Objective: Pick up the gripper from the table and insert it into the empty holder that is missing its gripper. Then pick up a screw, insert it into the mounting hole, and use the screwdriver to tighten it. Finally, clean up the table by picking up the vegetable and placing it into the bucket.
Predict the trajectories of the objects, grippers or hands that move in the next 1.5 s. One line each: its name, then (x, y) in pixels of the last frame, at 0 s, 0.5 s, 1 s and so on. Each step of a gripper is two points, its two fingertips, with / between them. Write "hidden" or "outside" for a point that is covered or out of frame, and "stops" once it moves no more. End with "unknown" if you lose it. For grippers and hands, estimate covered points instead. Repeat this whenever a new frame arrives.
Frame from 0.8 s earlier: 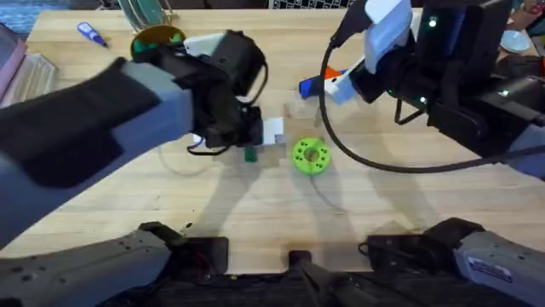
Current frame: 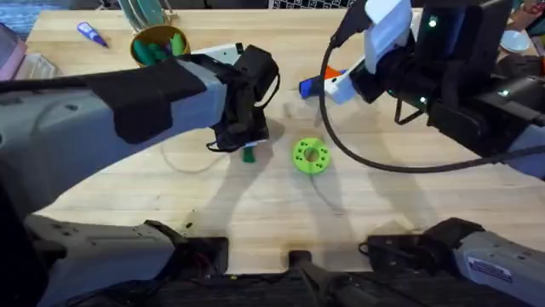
dark green toy vegetable: (249, 146) (207, 89) (156, 47) (157, 49)
left gripper: (241, 143)/(257, 142) (198, 86)/(214, 82) (147, 46)/(162, 39) (147, 47)/(163, 40)

